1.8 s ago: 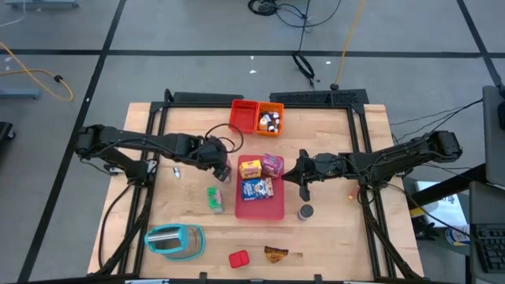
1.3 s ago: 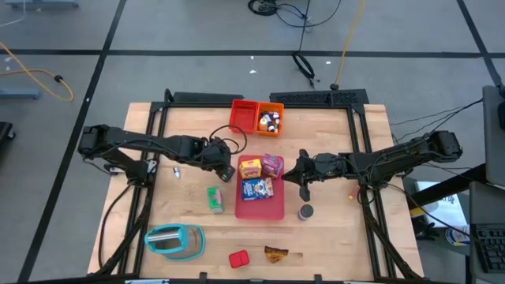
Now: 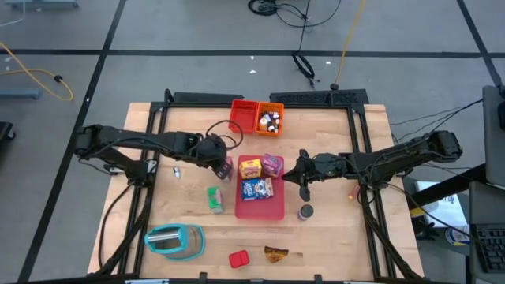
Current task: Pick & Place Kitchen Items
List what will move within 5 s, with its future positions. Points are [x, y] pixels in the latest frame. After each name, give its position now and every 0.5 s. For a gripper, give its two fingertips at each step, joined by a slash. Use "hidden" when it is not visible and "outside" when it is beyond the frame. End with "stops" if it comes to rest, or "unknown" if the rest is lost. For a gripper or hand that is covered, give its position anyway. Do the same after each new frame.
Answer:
pink carton: [226, 169] [226, 169] [226, 169] [226, 165] [230, 169] [237, 182] [244, 196] [252, 201] [261, 201] [267, 201] [267, 201]
yellow snack packet: [250, 169] [250, 169] [250, 169] [250, 169] [252, 173] [255, 178] stops
robot's left gripper: [218, 158]/[224, 163] [216, 159]/[223, 165] [221, 167]/[221, 167] [222, 159]/[222, 159] [229, 162]/[229, 162] [233, 173]/[233, 173] [243, 188]/[243, 188] [253, 200]/[253, 200] [263, 200]/[263, 200] [271, 197]/[271, 197] [271, 191]/[271, 191]

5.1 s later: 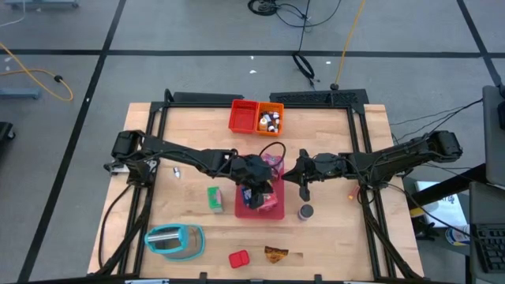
green packet: [215, 200] [215, 200] [215, 200] [215, 200] [215, 200] [215, 200] [216, 200] [217, 200] [218, 202] [219, 199] [227, 196]
robot's left gripper: [273, 190]/[273, 192] [266, 186]/[266, 191] [241, 178]/[242, 183] [218, 177]/[219, 182] [209, 178]/[210, 183] [215, 181]/[216, 186] [217, 177]/[219, 188] [211, 180]/[213, 193] [214, 194]/[215, 199] [216, 193]/[216, 194] [225, 187]/[225, 187]

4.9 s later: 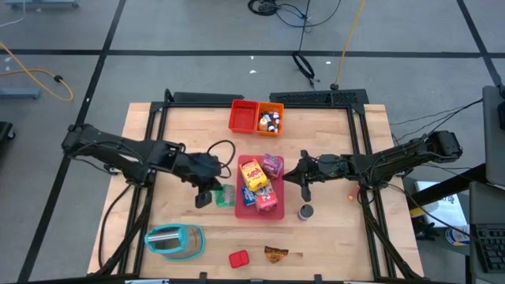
pink carton: [266, 199] [266, 199] [268, 200] [275, 206] stops
green packet: [225, 196] [235, 198] [244, 201] [253, 203] [247, 203] [242, 202] [242, 203] stops
robot's left gripper: [223, 188]/[223, 188] [231, 186]/[231, 186] [242, 196]/[242, 196] [252, 195]/[252, 195] [244, 196]/[244, 196] [241, 193]/[241, 193] [241, 200]/[241, 200] [242, 203]/[242, 203] [246, 202]/[245, 202] [244, 195]/[244, 195] [246, 195]/[245, 198]

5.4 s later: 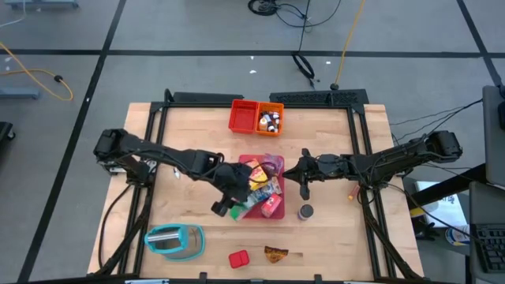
robot's left gripper: [250, 195]/[243, 205] [248, 178]/[243, 190] [246, 164]/[243, 177] [249, 175]/[245, 188] [242, 154]/[242, 167] [226, 150]/[228, 163] [225, 154]/[227, 166] stops
robot's right gripper: [282, 175]/[282, 175] [282, 176]/[282, 175] [282, 176]/[282, 175] [282, 176]/[282, 175] [284, 176]/[284, 175] [306, 187]/[306, 186] [335, 185]/[335, 185] [351, 191]/[352, 191] [348, 192]/[349, 185] [354, 195]/[354, 187] [358, 198]/[358, 190]

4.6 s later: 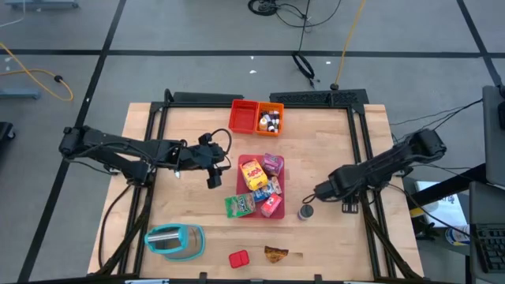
robot's right gripper: [355, 196]/[355, 188] [358, 198]/[358, 191] [355, 199]/[355, 192] [336, 197]/[335, 190] [348, 193]/[348, 185] [351, 194]/[351, 186] [350, 192]/[351, 189] [332, 179]/[332, 177] [292, 150]/[293, 148] [274, 125]/[275, 123] [270, 116]/[271, 114]

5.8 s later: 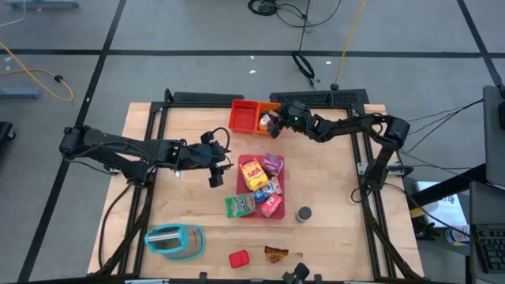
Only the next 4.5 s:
robot's right gripper: [268, 115]/[272, 111] [270, 123]/[275, 117] [280, 163]/[281, 154] [293, 203]/[290, 190] [305, 216]/[301, 203] [307, 217]/[304, 204] [307, 222]/[304, 209] [305, 223]/[302, 210] [300, 220]/[298, 207] [297, 215]/[296, 204]

